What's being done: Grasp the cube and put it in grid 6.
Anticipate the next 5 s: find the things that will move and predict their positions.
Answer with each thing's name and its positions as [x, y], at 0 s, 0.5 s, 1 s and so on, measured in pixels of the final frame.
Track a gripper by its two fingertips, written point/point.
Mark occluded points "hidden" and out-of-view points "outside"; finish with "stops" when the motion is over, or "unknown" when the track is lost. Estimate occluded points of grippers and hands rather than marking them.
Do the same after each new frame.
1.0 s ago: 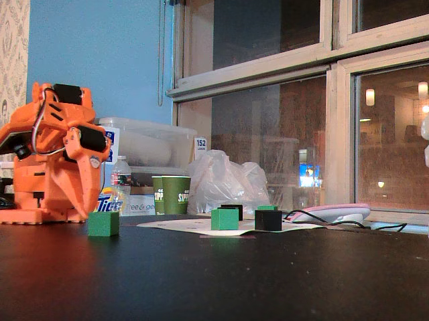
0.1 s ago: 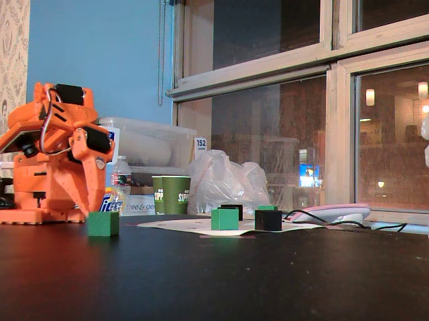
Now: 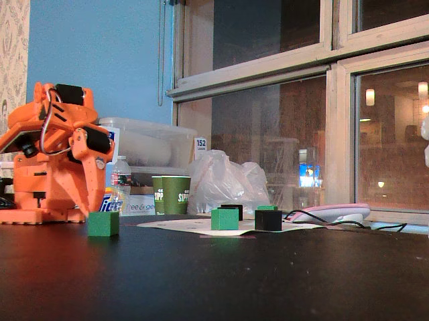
orange gripper: [87, 217]/[92, 218] [89, 211]/[95, 212] [100, 161]/[105, 161] [92, 147]/[97, 146] [83, 133]/[88, 130] [83, 132]/[88, 130] [84, 131]/[88, 129] [83, 129]/[100, 128] [80, 149]/[117, 150] [82, 182]/[121, 181] [82, 197]/[121, 199]

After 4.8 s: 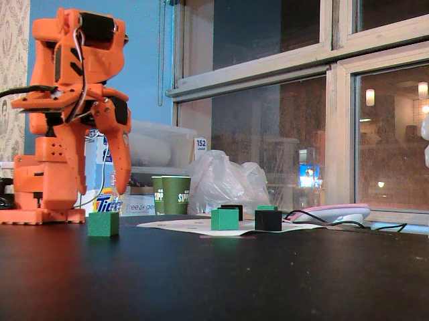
green cube: [103, 224] [103, 224] [103, 224] [103, 224] [103, 224] [110, 217] [150, 194] [193, 183] [182, 204] [181, 212] [180, 219]
orange gripper: [83, 195]/[121, 195] [79, 201]/[120, 204] [80, 198]/[117, 201] [78, 197]/[113, 201] [81, 212]/[119, 216] [93, 216]/[128, 221] [136, 199]/[161, 202] [180, 191]/[203, 191] [168, 211]/[192, 211] [174, 196]/[208, 196] [168, 182]/[204, 181]

